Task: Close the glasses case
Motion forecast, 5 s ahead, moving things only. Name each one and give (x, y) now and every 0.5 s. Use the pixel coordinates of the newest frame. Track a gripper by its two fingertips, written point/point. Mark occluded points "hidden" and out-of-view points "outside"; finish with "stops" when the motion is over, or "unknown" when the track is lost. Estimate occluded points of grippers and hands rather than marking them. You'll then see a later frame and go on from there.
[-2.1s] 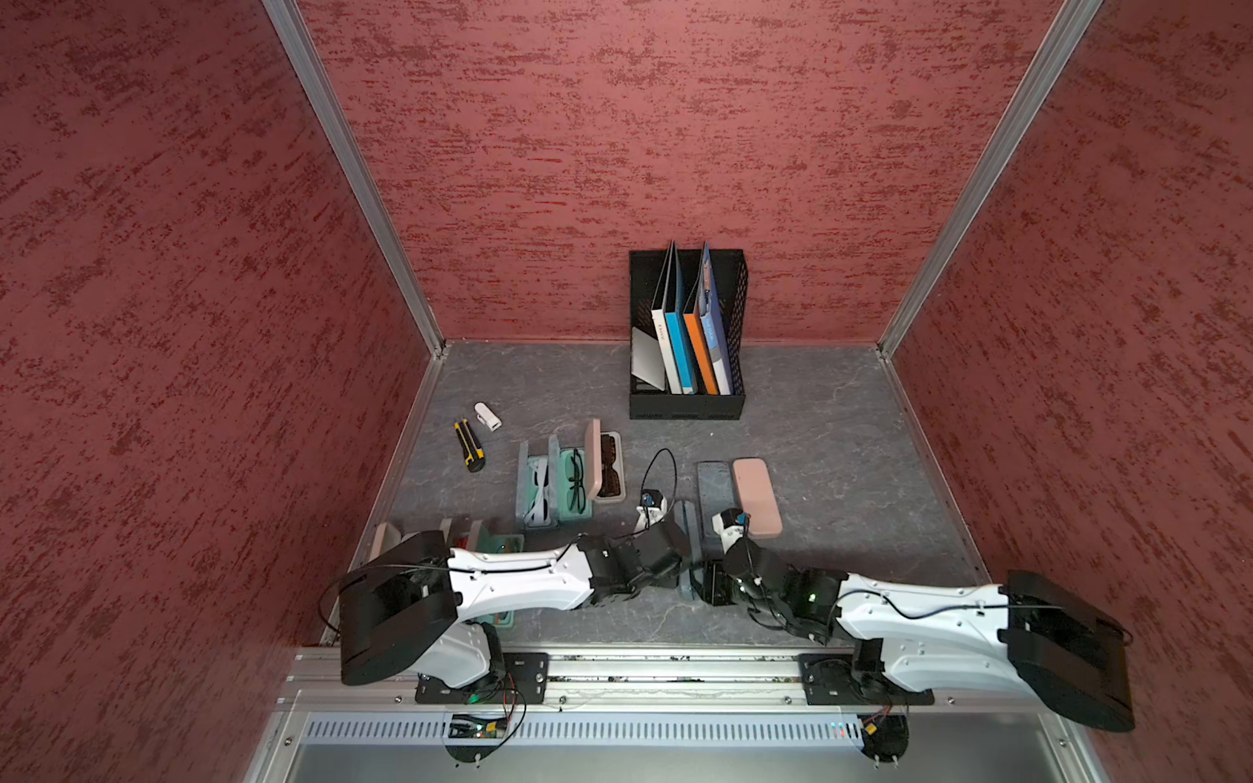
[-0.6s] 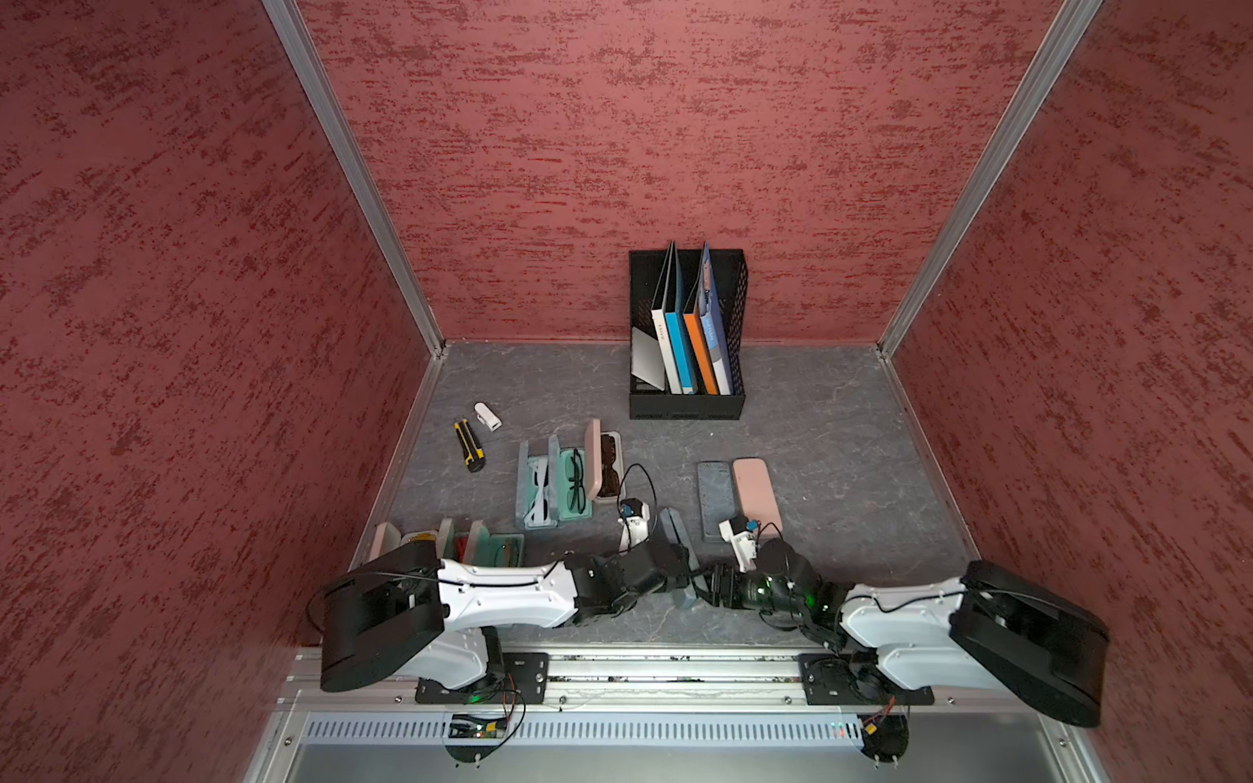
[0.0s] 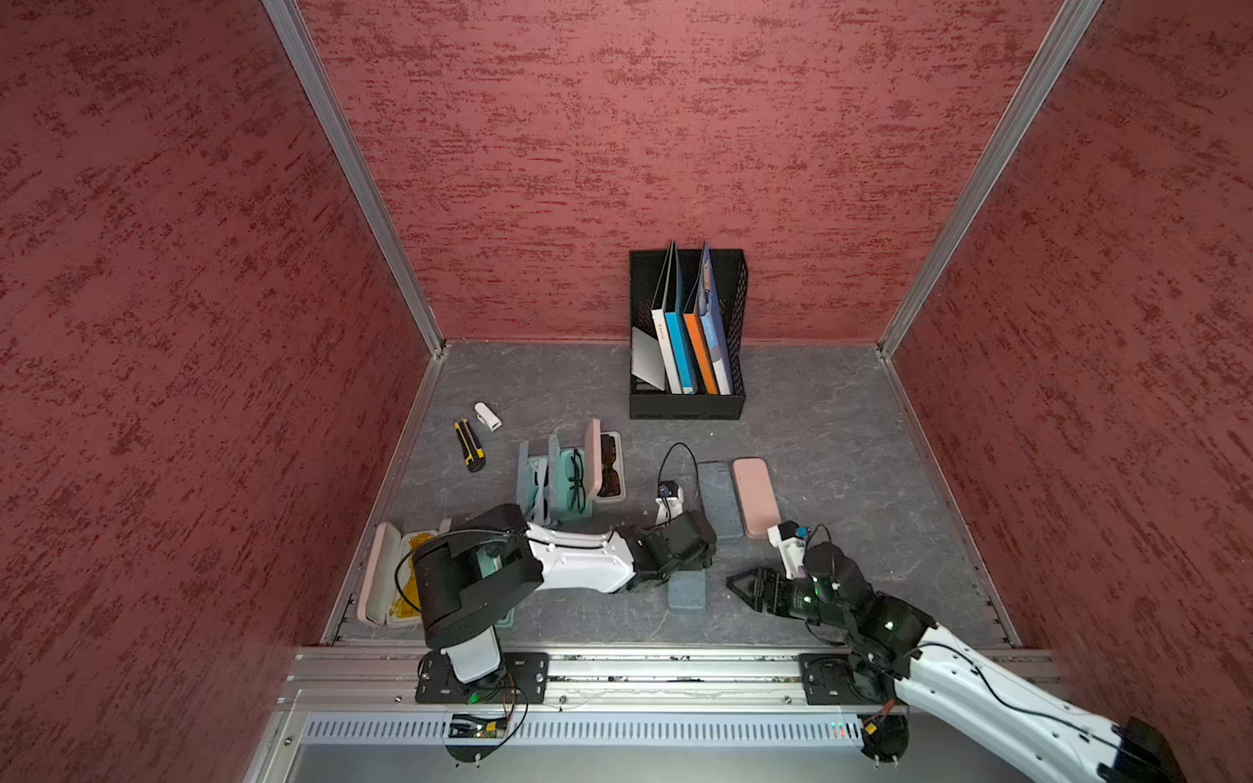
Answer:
blue-grey glasses case: (687, 564) (678, 554) (673, 507) (675, 507) (662, 515) stops
grey case with teal lining: (499, 577) (499, 577) (499, 577) (499, 577) (499, 577) (499, 577) (499, 577) (500, 577) (525, 576) (574, 571) (612, 557)
robot's left gripper: (670, 541)/(706, 540) (658, 537)/(692, 539) (658, 491)/(689, 489) (658, 497)/(703, 494) (557, 523)/(609, 513) (507, 571)/(551, 553) (519, 572)/(559, 558) (512, 579)/(553, 562) (539, 577)/(574, 568) (593, 565)/(625, 560) (626, 554)/(657, 553)

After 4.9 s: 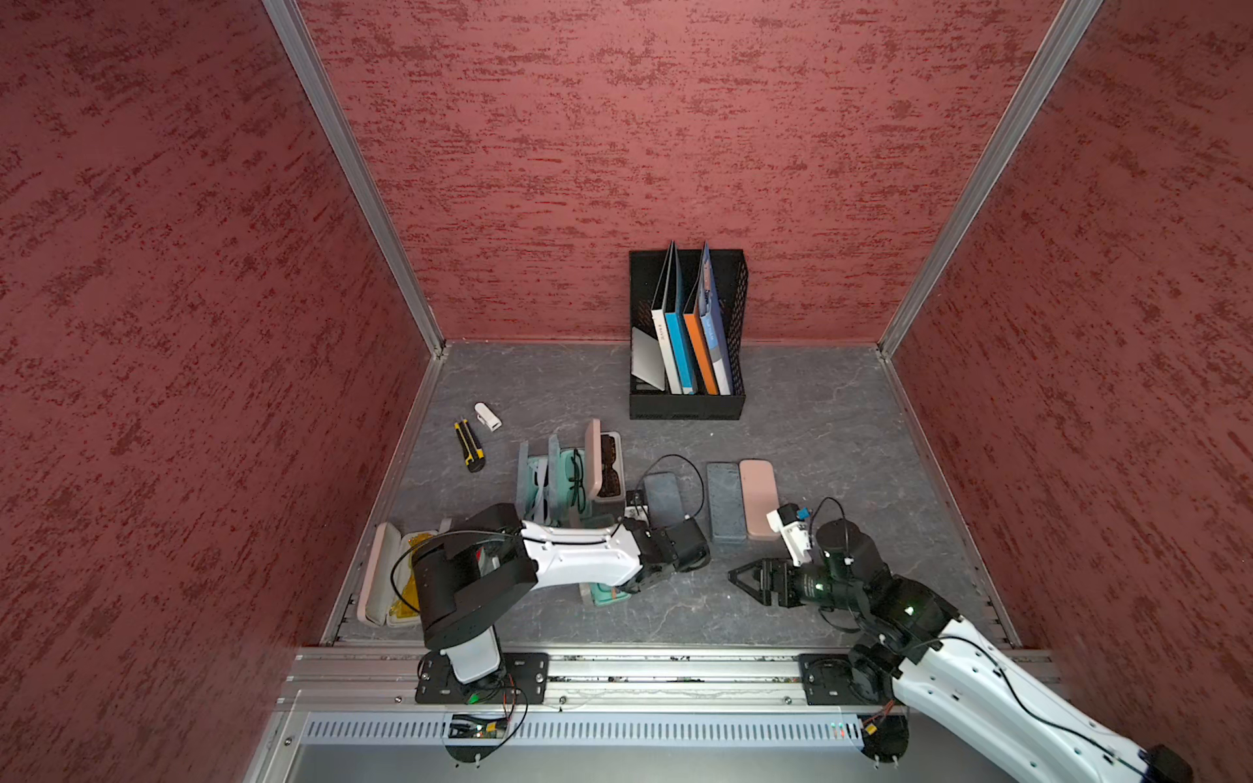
blue-grey glasses case: (666, 513) (668, 507) (675, 502) (677, 501) (677, 501) (677, 501) (677, 501) (677, 501) (677, 501) (680, 500) (695, 492)
grey case with teal lining: (607, 560) (632, 548) (640, 548) (640, 548) (641, 548) (643, 547) (644, 544) (644, 544) (643, 541) (641, 522) (656, 501)
robot's left gripper: (621, 556)/(652, 554) (649, 545)/(679, 546) (660, 552)/(693, 556) (643, 570)/(687, 574) (578, 548)/(604, 544) (611, 542)/(618, 541) (646, 545)/(648, 546) (630, 548)/(654, 549) (613, 595)/(659, 600) (637, 555)/(665, 555) (655, 536)/(677, 540)
robot's right gripper: (730, 578)/(752, 576) (731, 580)/(754, 578) (732, 581)/(754, 578) (723, 581)/(743, 580) (684, 579)/(694, 578) (671, 566)/(672, 566) (663, 560)/(663, 560) (663, 538)/(679, 535) (670, 506)/(703, 497) (696, 519)/(729, 511) (712, 517)/(745, 509)

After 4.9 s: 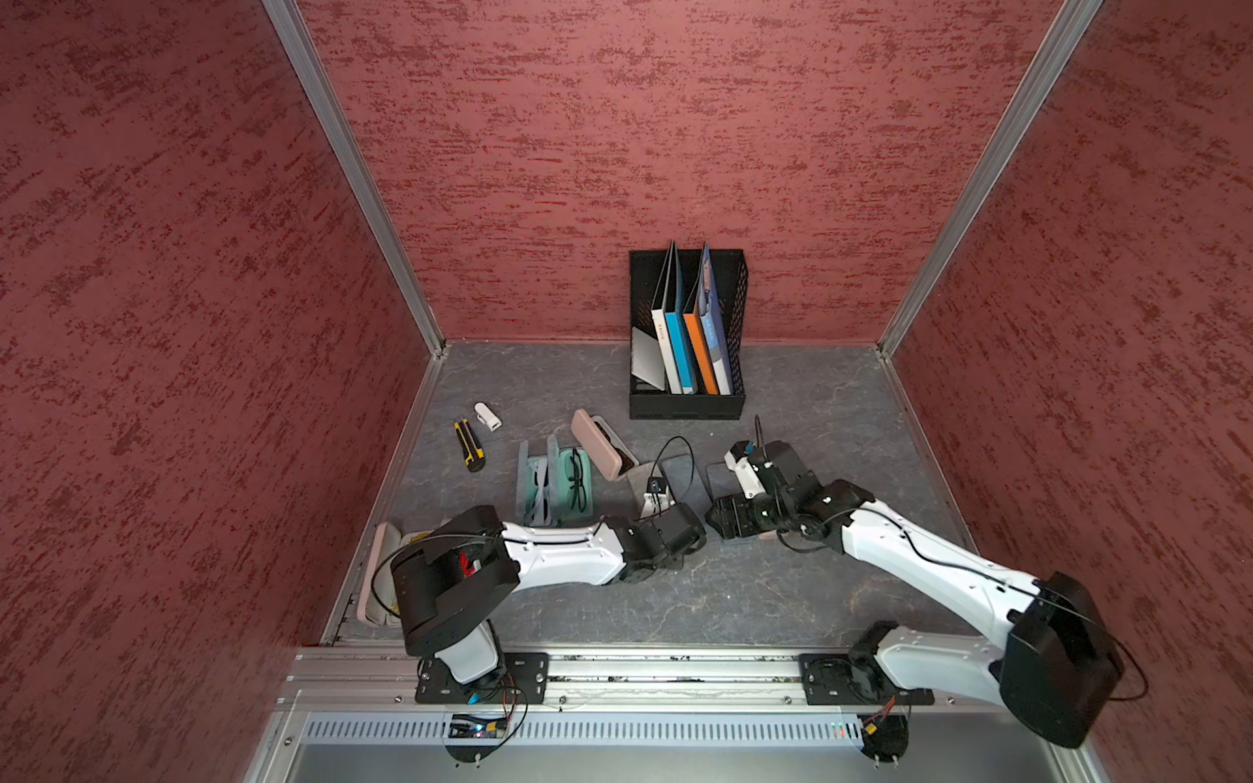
blue-grey glasses case: (691, 493) (709, 485) (722, 476) stops
blue-grey glasses case: (732, 499) (747, 493) (762, 484) stops
plain pink glasses case: (765, 497) hidden hidden hidden (797, 476) stops
grey case with teal lining: (652, 503) (670, 495) (687, 484) stops
robot's left gripper: (651, 538)/(677, 540) (674, 530)/(695, 536) (684, 520)/(705, 528) (668, 519)/(704, 534) (605, 527)/(650, 533) (498, 573)/(549, 555) (444, 591)/(493, 548) (460, 599)/(503, 556) (463, 612)/(494, 561) (469, 599)/(471, 595) (500, 587)/(501, 586)
robot's right gripper: (709, 517)/(742, 509) (717, 520)/(750, 512) (728, 516)/(762, 511) (735, 517)/(769, 515) (706, 534)/(736, 528) (654, 582)/(685, 567) (656, 578)/(686, 563) (666, 578)/(696, 563) (673, 579)/(703, 563) (683, 582)/(713, 566) (692, 582)/(721, 565)

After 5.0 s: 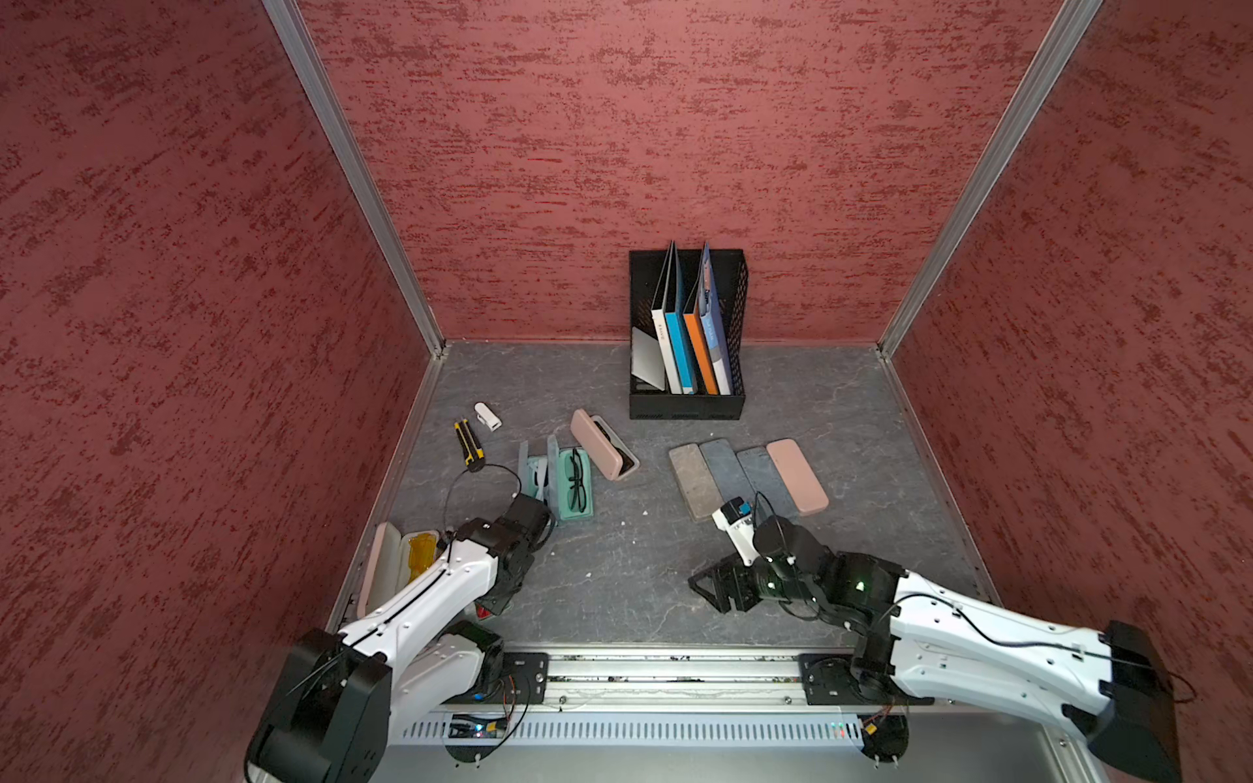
grey case with red glasses: (478, 576) (527, 578) (584, 572) (629, 562) stops
robot's left gripper: (500, 587)/(501, 586) (537, 591)/(538, 590) (598, 588)/(598, 587) (643, 580)/(644, 579) (646, 580)/(658, 574) (612, 565)/(629, 558) (560, 575)/(588, 568) (587, 574)/(615, 569) (602, 571)/(623, 566) (607, 569)/(621, 565) (623, 562)/(631, 560)
robot's right gripper: (692, 582)/(721, 565) (695, 585)/(725, 567) (708, 586)/(739, 569) (734, 578)/(768, 569) (736, 576)/(770, 570) (719, 579)/(749, 572) (689, 575)/(716, 569) (671, 569)/(691, 564) (670, 567)/(688, 563) (665, 563)/(682, 559) (661, 561)/(677, 556)

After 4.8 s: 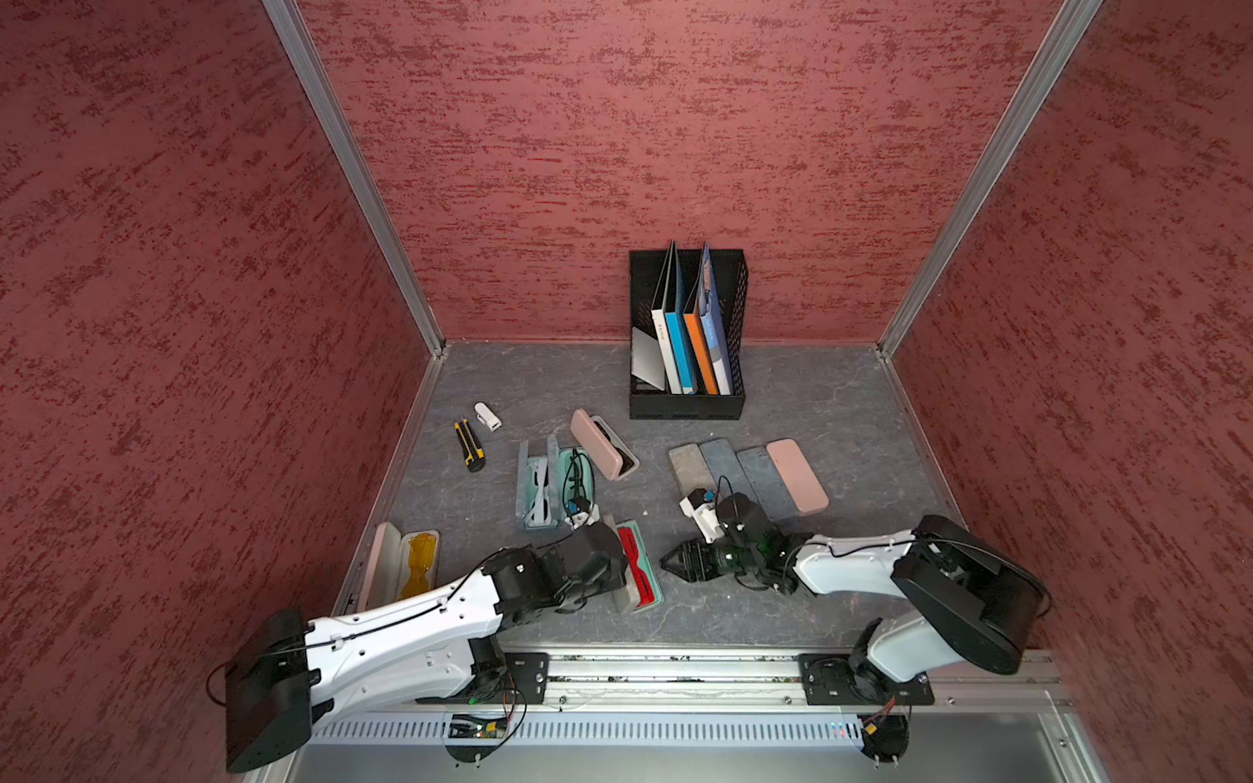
blue-grey glasses case: (726, 474) (726, 474) (726, 474) (726, 474) (726, 474) (727, 473) (733, 470) (746, 464) (757, 457) stops
blue-grey glasses case: (765, 482) (765, 482) (765, 482) (765, 482) (765, 482) (766, 482) (770, 481) (782, 478) (792, 476) stops
plain pink glasses case: (797, 476) (797, 476) (797, 476) (797, 476) (797, 476) (798, 476) (803, 478) (816, 478) (828, 478) stops
grey case with teal lining: (695, 480) (695, 480) (695, 480) (695, 480) (695, 480) (696, 478) (701, 472) (714, 463) (726, 455) stops
grey case with red glasses: (634, 562) (636, 562) (638, 562) (638, 562) (647, 554) (664, 534) (676, 509) (686, 498) (696, 485) stops
robot's left gripper: (616, 564)/(626, 562) (632, 561)/(639, 560) (632, 569)/(638, 568) (614, 583)/(650, 579) (615, 589)/(646, 584) (647, 556)/(669, 551) (658, 523)/(676, 519) (677, 505)/(695, 503) (678, 498)/(690, 497) (656, 500)/(681, 498) (629, 497)/(660, 495)
robot's right gripper: (662, 561)/(679, 557) (661, 561)/(675, 557) (662, 562)/(674, 558) (682, 563)/(702, 557) (720, 571)/(743, 563) (731, 580)/(755, 572) (733, 582)/(757, 573) (736, 581)/(761, 573) (739, 580)/(764, 573) (728, 582)/(752, 578) (676, 557)/(695, 552)

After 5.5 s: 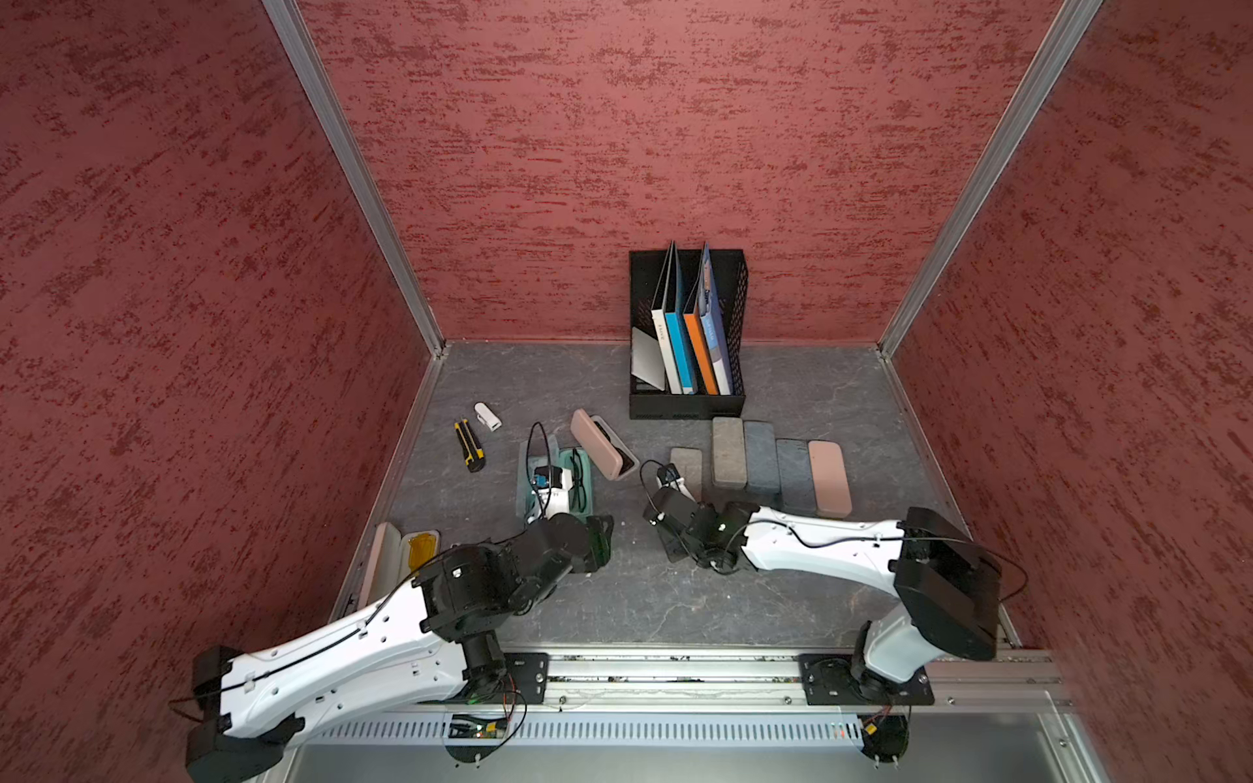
grey case with red glasses: (685, 485) (682, 478) (686, 465) stops
robot's left gripper: (577, 523)/(612, 520) (559, 528)/(594, 525) (553, 530)/(590, 527) (549, 535)/(585, 532) (556, 533)/(592, 524) (537, 516)/(568, 496) (442, 583)/(471, 527) (413, 620)/(431, 566) (418, 589)/(418, 588) (427, 587)/(427, 586) (455, 570)/(455, 569)
robot's right gripper: (666, 528)/(689, 517) (674, 528)/(695, 512) (686, 501)/(707, 488) (691, 493)/(712, 481) (672, 498)/(700, 486) (675, 555)/(703, 538) (677, 561)/(708, 540) (684, 564)/(714, 541) (685, 568)/(716, 545) (695, 569)/(724, 545) (702, 573)/(732, 548)

